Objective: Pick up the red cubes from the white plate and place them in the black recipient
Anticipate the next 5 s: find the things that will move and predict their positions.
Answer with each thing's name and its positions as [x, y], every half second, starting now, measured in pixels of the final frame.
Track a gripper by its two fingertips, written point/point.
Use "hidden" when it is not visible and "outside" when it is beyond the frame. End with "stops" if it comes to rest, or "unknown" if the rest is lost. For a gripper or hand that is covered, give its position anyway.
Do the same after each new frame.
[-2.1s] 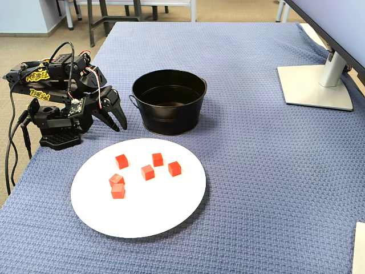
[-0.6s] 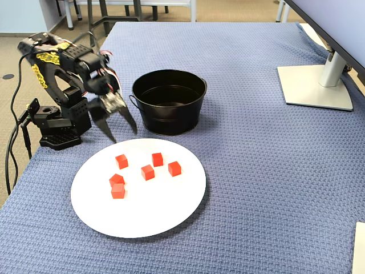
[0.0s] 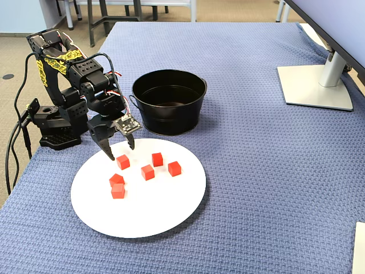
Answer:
red cube: [123, 162] [123, 162] [137, 137] [151, 112] [162, 95] [165, 105] [165, 107] [165, 107] [165, 107] hidden [163, 105]
red cube: [157, 159] [157, 159] [157, 159] [157, 159] [157, 159] [157, 159] [155, 160] [154, 160] [151, 159] [163, 115] [181, 96]
gripper: [117, 162]/[128, 156] [117, 169]/[128, 163] [121, 158]/[123, 157] [151, 98]/[153, 97] [160, 86]/[177, 75] [148, 152]/[162, 150] [144, 162]/[157, 159] [149, 164]/[159, 161] [148, 165]/[150, 165] [156, 122]/[158, 121] [168, 83]/[175, 79]

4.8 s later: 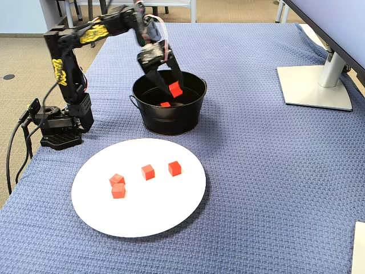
red cube: [176, 89] [189, 106] stops
red cube: [148, 172] [148, 172] [148, 172] [148, 171] [152, 147] [155, 122] [159, 98] [163, 99] [166, 101] [169, 102] hidden
gripper: [175, 94]/[177, 93] [167, 98]/[184, 89] [136, 162]/[151, 157] [136, 180]/[149, 175] [137, 179]/[149, 174] [143, 173]/[145, 172] [157, 106]/[159, 105] [167, 72]/[177, 65] [165, 129]/[184, 122] [161, 165]/[179, 160] [165, 176]/[181, 171]

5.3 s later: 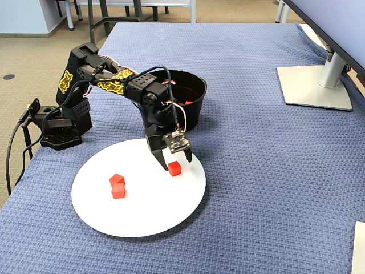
red cube: [175, 168] [175, 168] [172, 133] [169, 88] hidden hidden hidden hidden hidden hidden hidden
gripper: [171, 172]/[185, 168] [171, 172]/[180, 168] [170, 161]/[172, 161] [167, 93]/[169, 92] [160, 84]/[177, 70] [152, 132]/[170, 126] [123, 169]/[145, 166] [114, 190]/[137, 189] [114, 194]/[135, 193] [112, 198]/[130, 197] [113, 197]/[115, 197]

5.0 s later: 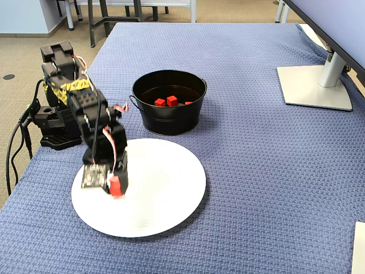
red cube: [116, 189] [156, 111] [171, 102] [180, 105] stops
red cube: [117, 182] [117, 182] [117, 182] [117, 182] [117, 182] [117, 182] [117, 182] [117, 182] [116, 182] [145, 133] [162, 115]
gripper: [113, 197]/[115, 197] [152, 121]/[154, 120] [163, 84]/[175, 78] [137, 136]/[151, 134] [112, 171]/[126, 161] [110, 177]/[123, 166] [113, 184]/[125, 174] [115, 191]/[126, 182] [116, 192]/[117, 191] [142, 149]/[144, 149] [173, 85]/[175, 84]

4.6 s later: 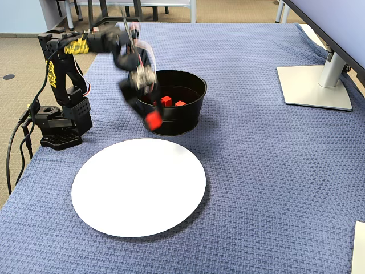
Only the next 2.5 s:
red cube: [153, 120] [164, 113] [173, 108] stops
gripper: [151, 132]/[153, 131] [171, 83]/[176, 80] [152, 100]/[162, 95] [128, 121]/[133, 119] [123, 131]/[127, 130] [123, 130]/[128, 129]

